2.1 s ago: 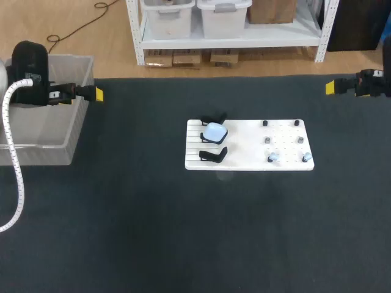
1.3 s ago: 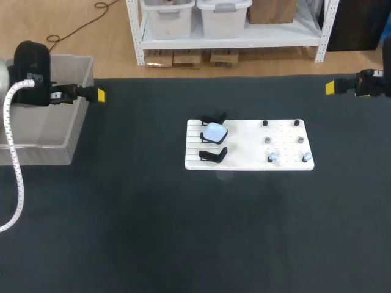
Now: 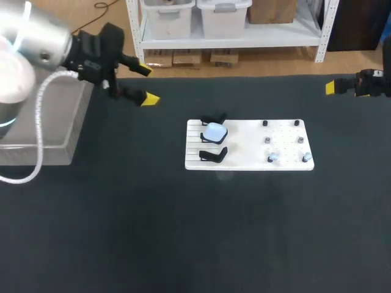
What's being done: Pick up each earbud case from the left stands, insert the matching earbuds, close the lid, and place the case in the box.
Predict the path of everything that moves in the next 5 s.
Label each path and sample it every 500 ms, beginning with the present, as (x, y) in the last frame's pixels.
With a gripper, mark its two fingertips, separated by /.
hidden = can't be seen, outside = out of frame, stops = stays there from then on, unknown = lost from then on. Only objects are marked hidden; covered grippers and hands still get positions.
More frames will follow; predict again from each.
light blue earbud case: (214, 132) (214, 132) (214, 132) (214, 132) (215, 132) (215, 132) (216, 131) (216, 132) (216, 132) (215, 128) (212, 119)
robot's left gripper: (150, 74)/(156, 99) (179, 91)/(179, 116) (189, 107)/(188, 131) (196, 120)/(196, 137) (202, 122)/(203, 139) (209, 122)/(209, 136) (211, 123)/(212, 136) (212, 124)/(213, 138) (213, 126)/(214, 140) (215, 131)/(216, 137) (212, 118)/(212, 124)

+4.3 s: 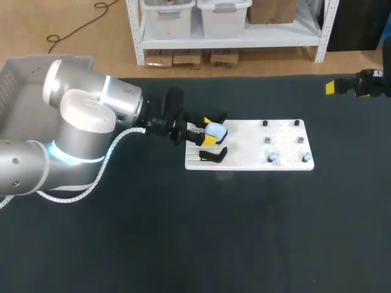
light blue earbud case: (216, 132) (213, 122) (210, 113) (208, 110) (208, 112) (204, 118) (208, 118) stops
robot's left gripper: (215, 128)/(215, 140) (215, 125)/(215, 132) (213, 111)/(213, 118) (211, 109)/(211, 116) (212, 110)/(212, 117) (205, 119)/(205, 126) (212, 118)/(211, 125) stops
robot's right gripper: (328, 91)/(355, 93) (328, 91)/(355, 93) (328, 91)/(355, 93) (328, 91)/(355, 93) (328, 91)/(355, 93) (301, 105)/(327, 102) (267, 124)/(296, 115) (243, 132)/(275, 120) (222, 132)/(253, 120) (212, 128)/(243, 117) (211, 123)/(242, 114)

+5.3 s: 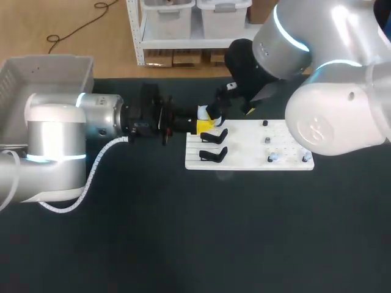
robot's right gripper: (212, 121)/(244, 112) (213, 111)/(245, 103) (245, 113)/(279, 99) (279, 144)/(314, 130) (305, 156)/(322, 148) (306, 163)/(325, 151) (304, 163)/(320, 151) (304, 163)/(318, 152) (304, 163)/(316, 153) (305, 163)/(315, 155) (308, 161)/(313, 157)

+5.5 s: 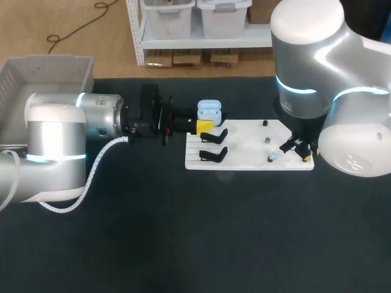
light blue earbud case: (209, 114) (209, 114) (209, 114) (209, 114) (210, 115) (214, 119) (217, 121) stops
light blue earbud: (310, 153) (289, 139) (268, 125) (247, 110) (236, 108) (231, 106) (227, 110) (223, 112) stops
robot's left gripper: (213, 116)/(213, 123) (213, 116)/(213, 123) (213, 116)/(213, 123) (213, 116)/(213, 123) (214, 117)/(214, 125) (218, 119)/(217, 127) (221, 121)/(221, 129) stops
robot's right gripper: (309, 157)/(314, 153) (298, 138)/(306, 135) (260, 119)/(267, 117) (245, 115)/(252, 112) (233, 110)/(241, 110) (228, 109)/(236, 109) (224, 113)/(232, 113) (219, 115)/(227, 115) stops

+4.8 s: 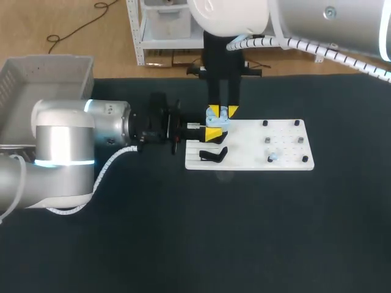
robot's right gripper: (222, 117)/(229, 117) (222, 118)/(229, 119) (213, 118)/(234, 119) (229, 115)/(256, 114) (265, 131)/(286, 135) (267, 144)/(287, 149) (269, 151)/(288, 156) (269, 153)/(287, 157) (270, 154)/(286, 159) (269, 156)/(283, 159) (270, 156)/(281, 159)

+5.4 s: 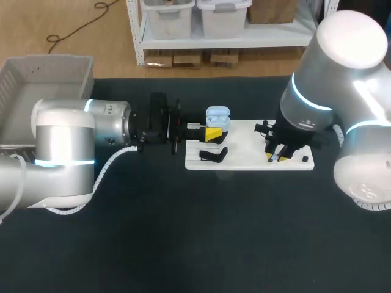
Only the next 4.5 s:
light blue earbud: (274, 157) (275, 152) (273, 137) (256, 111) (232, 105) (221, 109) (215, 111) stops
robot's right gripper: (272, 157)/(279, 159) (272, 155)/(279, 157) (274, 138)/(281, 140) (254, 109)/(261, 109) (227, 107)/(234, 105) (216, 110)/(223, 108) (210, 112)/(217, 110) (210, 113)/(217, 110) stops

